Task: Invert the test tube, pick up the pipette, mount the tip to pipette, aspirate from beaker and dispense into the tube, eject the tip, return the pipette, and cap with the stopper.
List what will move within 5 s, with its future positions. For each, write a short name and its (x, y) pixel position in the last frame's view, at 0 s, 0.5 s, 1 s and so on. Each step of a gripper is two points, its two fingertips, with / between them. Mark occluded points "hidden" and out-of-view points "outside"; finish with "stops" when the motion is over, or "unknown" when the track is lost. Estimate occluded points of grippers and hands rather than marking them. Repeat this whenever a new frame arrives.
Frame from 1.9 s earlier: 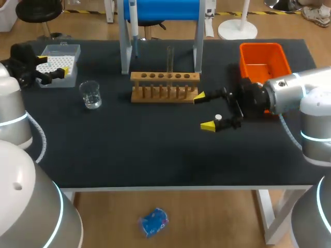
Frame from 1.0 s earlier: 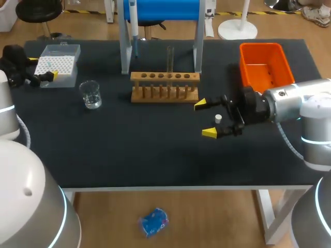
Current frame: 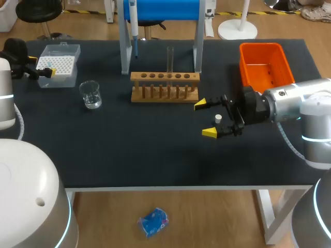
robot's left gripper: (37, 60)/(54, 70) (38, 58)/(55, 67) (43, 59)/(54, 65) (45, 59)/(53, 63) (46, 59)/(54, 63) (47, 60)/(53, 63) (48, 61)/(52, 63) (49, 61)/(52, 62) (49, 62)/(51, 62) stops

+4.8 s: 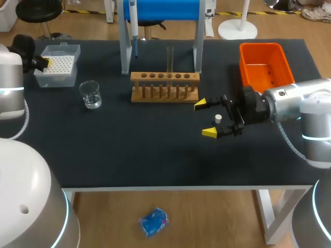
translucent blue pipette tip: (50, 67) (48, 64) (48, 60) (47, 56) (48, 53) (55, 49) (72, 45) (96, 59) (120, 72) (133, 80) (145, 87)
robot's left gripper: (49, 60)/(50, 61) (48, 57)/(49, 58) (46, 54)/(48, 55) (45, 48)/(47, 49) (44, 46)/(46, 47) (52, 39)/(53, 40) (73, 37)/(74, 38) (111, 51)/(112, 52) (137, 72)/(137, 73) (135, 72)/(136, 73) (147, 79)/(148, 80)

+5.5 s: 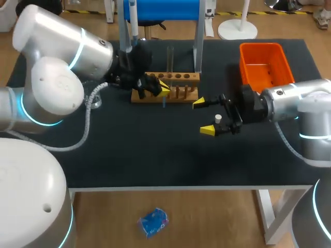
translucent blue pipette tip: (164, 98) (174, 104) (178, 105) (179, 104) (180, 105) (180, 105) (180, 106) (186, 109) (197, 115) (212, 119) (220, 121)
robot's left gripper: (168, 90)/(168, 92) (178, 96)/(178, 98) (182, 97)/(182, 99) (183, 98)/(184, 100) (183, 99)/(184, 101) (183, 98)/(184, 100) (183, 99)/(183, 101) (180, 88)/(183, 97) (170, 79)/(179, 100) stops
robot's right gripper: (198, 129)/(191, 108) (190, 121)/(184, 100) (181, 117)/(177, 97) (174, 112)/(171, 99) (172, 110)/(170, 103) (172, 111)/(170, 106) (171, 109)/(171, 107) (172, 109)/(171, 108) (184, 115)/(184, 114) (207, 121)/(206, 120) (213, 123)/(212, 121)

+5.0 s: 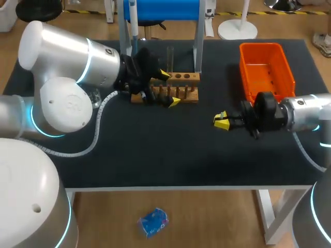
robot's left gripper: (170, 79)/(179, 100) (143, 59)/(161, 73) (128, 40)/(150, 49) (132, 38)/(154, 47) (122, 27)/(146, 33) (121, 18)/(145, 22) (121, 15)/(145, 17) (123, 14)/(143, 15) (125, 12)/(141, 13) stops

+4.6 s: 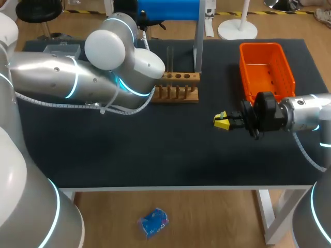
white and blue pipette: hidden hidden hidden hidden hidden hidden hidden hidden (137, 18) (147, 27) (161, 38)
robot's left gripper: (127, 11)/(141, 12) (127, 11)/(140, 12) (128, 11)/(139, 12) (130, 11)/(137, 12) (130, 11)/(136, 12) (130, 6)/(136, 6) (129, 0)/(136, 1) outside outside (143, 8)/(150, 10) (162, 25)/(168, 28)

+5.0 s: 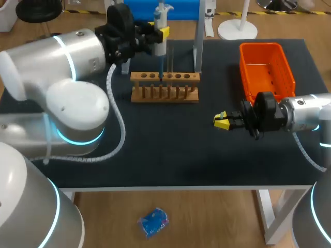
translucent blue pipette tip: (220, 121) (220, 121) (220, 121) (220, 121) (220, 121) (217, 120) (212, 118) (204, 115) (187, 109) (185, 107) (180, 103)
white and blue pipette: (161, 38) (170, 49) (177, 47) (180, 46) stops
robot's left gripper: (162, 25)/(168, 28) (173, 36)/(177, 40) (181, 34)/(184, 40) stops
robot's right gripper: (213, 123)/(212, 121) (213, 123)/(212, 121) (213, 123)/(212, 121) (213, 123)/(212, 121) (213, 123)/(212, 121) (213, 123)/(212, 121) (212, 123)/(212, 122) (196, 117)/(195, 115) (178, 110)/(178, 109) (178, 110)/(178, 109) (173, 104)/(172, 103)

